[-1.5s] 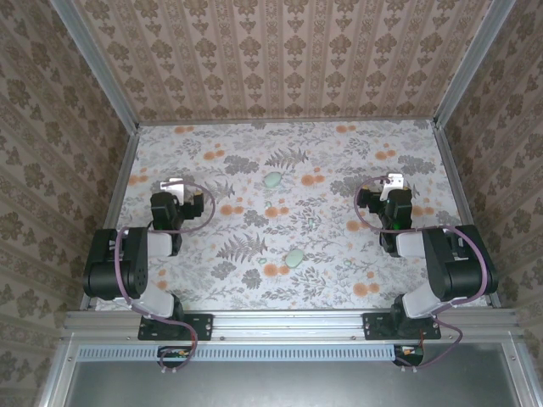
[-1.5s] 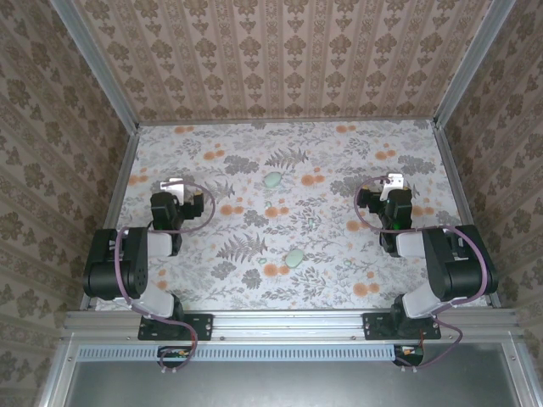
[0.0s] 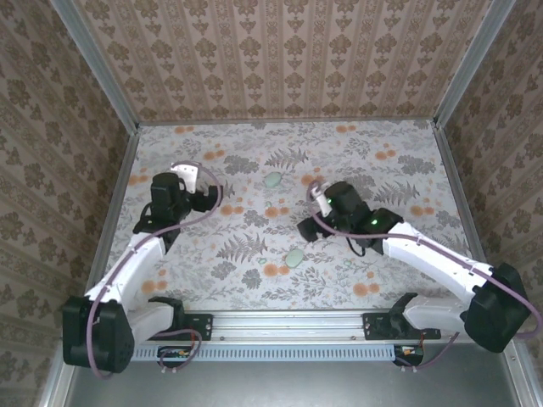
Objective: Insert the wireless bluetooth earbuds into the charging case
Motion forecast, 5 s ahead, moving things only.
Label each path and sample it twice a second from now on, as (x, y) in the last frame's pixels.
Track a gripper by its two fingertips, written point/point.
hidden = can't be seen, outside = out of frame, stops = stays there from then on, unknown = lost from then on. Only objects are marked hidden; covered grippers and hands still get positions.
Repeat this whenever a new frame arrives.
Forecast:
mint green charging case: (294, 258) hidden hidden hidden hidden hidden (287, 221) (289, 202) (290, 190) (292, 186) (295, 187)
robot's left gripper: (187, 180)/(217, 185) (207, 193)/(234, 203) (216, 200)/(241, 211) (219, 200)/(240, 212) (262, 216)/(274, 245) (293, 213)/(301, 242) (298, 218)/(301, 231) (287, 200)/(292, 211) (289, 186)/(295, 197) (296, 184)/(300, 194) (295, 182)/(299, 193)
robot's right gripper: (304, 223)/(330, 207) (290, 267)/(313, 247) (287, 268)/(306, 250) (290, 263)/(304, 253) (291, 236)/(307, 230) (289, 236)/(304, 232) (289, 228)/(304, 226) (303, 202)/(323, 206) (297, 186)/(311, 197) (298, 187)/(304, 195) (299, 187)/(301, 191)

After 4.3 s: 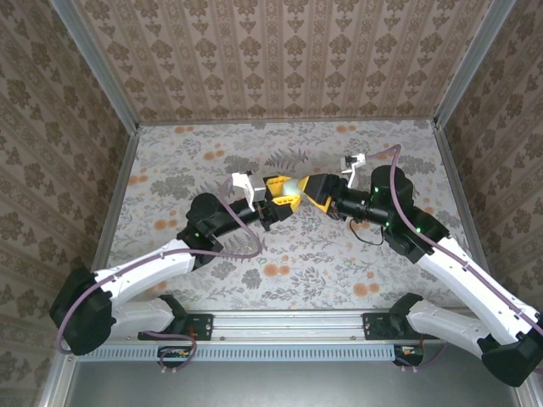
mint green charging case: (291, 187) (294, 185) (297, 189) (301, 191) (301, 187) (301, 184) (298, 184) (281, 185) (271, 204) stops
robot's left gripper: (294, 184)/(299, 195) (295, 182)/(300, 193) (292, 188)/(298, 202) (270, 181)/(281, 207) (288, 183)/(296, 205) (297, 182)/(302, 197) (297, 184)/(301, 193) (272, 187)/(274, 196) (266, 206)/(267, 215) (266, 209)/(266, 218) (267, 211)/(267, 220)
robot's right gripper: (299, 185)/(308, 195) (299, 187)/(302, 191) (298, 194)/(301, 197) (306, 191)/(308, 194) (305, 187)/(307, 190) (305, 186)/(306, 189) (304, 186)/(306, 190) (309, 189)/(322, 184) (281, 221)/(295, 199) (276, 215)/(291, 192) (279, 198)/(297, 178)

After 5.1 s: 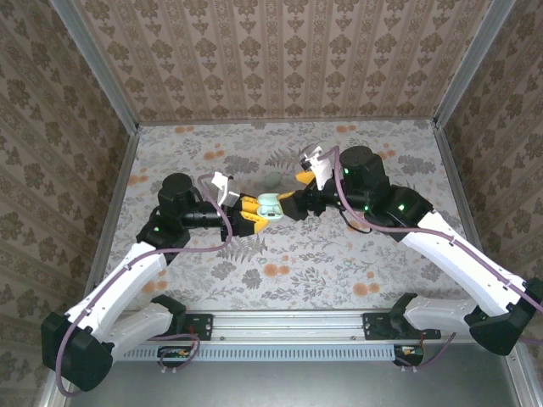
robot's left gripper: (267, 211)/(267, 220) (266, 211)/(266, 219) (265, 209)/(265, 217) (265, 210)/(265, 218) (265, 212)/(265, 221) (265, 212)/(265, 220) (265, 211)/(265, 220) (265, 210)/(266, 219) (265, 210)/(265, 218) (264, 208)/(265, 216) (264, 202)/(265, 208)
robot's right gripper: (279, 197)/(297, 178) (282, 192)/(301, 177) (280, 203)/(297, 186) (269, 216)/(285, 194) (272, 202)/(291, 182) (272, 199)/(291, 183) (272, 199)/(289, 186) (273, 200)/(290, 188) (274, 200)/(290, 188) (274, 194)/(292, 186) (270, 187)/(287, 183)

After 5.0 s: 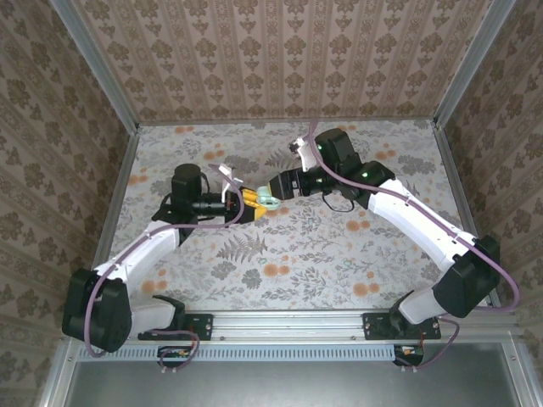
mint green charging case: (268, 198) (263, 189) (250, 182) (232, 182) (229, 184) (229, 184) (229, 184) (229, 184) (229, 184) (232, 185) (239, 188)
robot's left gripper: (264, 202)/(265, 208) (262, 195)/(263, 201) (245, 187)/(247, 193) (229, 187)/(231, 194) (226, 190)/(229, 196) stops
robot's right gripper: (270, 188)/(287, 183) (271, 183)/(289, 179) (291, 180)/(310, 181) (268, 238)/(280, 238) (253, 264)/(260, 265) (252, 269)/(262, 270) (255, 259)/(265, 260) (256, 257)/(266, 258) (256, 254)/(264, 256) (257, 256)/(263, 257) (262, 255)/(266, 255)

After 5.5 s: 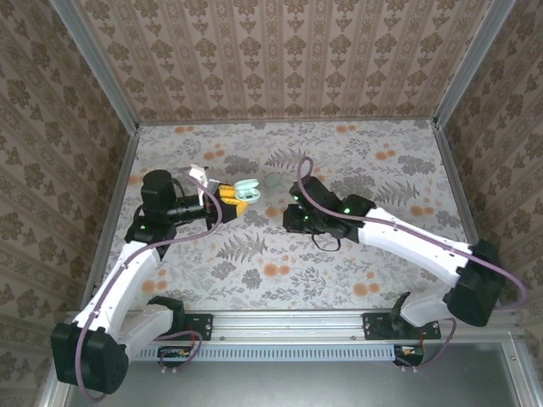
mint green charging case: (247, 191) (256, 191) (261, 193) stops
robot's left gripper: (243, 195)/(246, 202) (255, 197)/(258, 204) (257, 194)/(260, 201) (257, 194)/(260, 202) (257, 194)/(260, 202) (256, 193)/(260, 201) (258, 195)/(261, 203) stops
robot's right gripper: (287, 221)/(290, 221) (306, 216)/(309, 216) (285, 203)/(287, 203) (267, 201)/(269, 201) (266, 204)/(268, 204) (268, 193)/(271, 193) (262, 191)/(265, 191) (260, 191)/(262, 191) (256, 194)/(263, 194) (255, 190)/(267, 190) (266, 178)/(278, 179)

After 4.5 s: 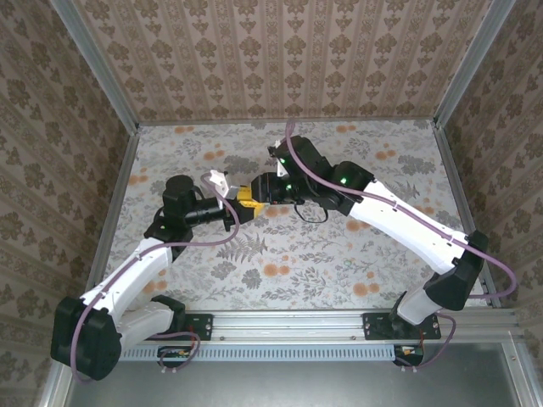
mint green charging case: (263, 194) (263, 193) (264, 193) (266, 193) (266, 190) (266, 185) (265, 178) stops
mint green earbud: hidden (268, 198) (270, 198) (271, 197) (271, 194) (271, 192) hidden (270, 181) stops
robot's left gripper: (259, 196)/(262, 204) (260, 197)/(262, 205) (262, 199)/(264, 206) (262, 199)/(264, 207) (262, 194)/(264, 201) (263, 189)/(264, 195) (262, 183)/(263, 189) stops
robot's right gripper: (255, 191)/(267, 191) (266, 178)/(278, 179) (267, 179)/(279, 180) (267, 179)/(278, 180) (269, 178)/(282, 179) (270, 177)/(284, 178) (273, 174)/(287, 175) (307, 182)/(323, 184) (333, 233)/(345, 235) (339, 250)/(349, 253) (336, 260)/(346, 265)

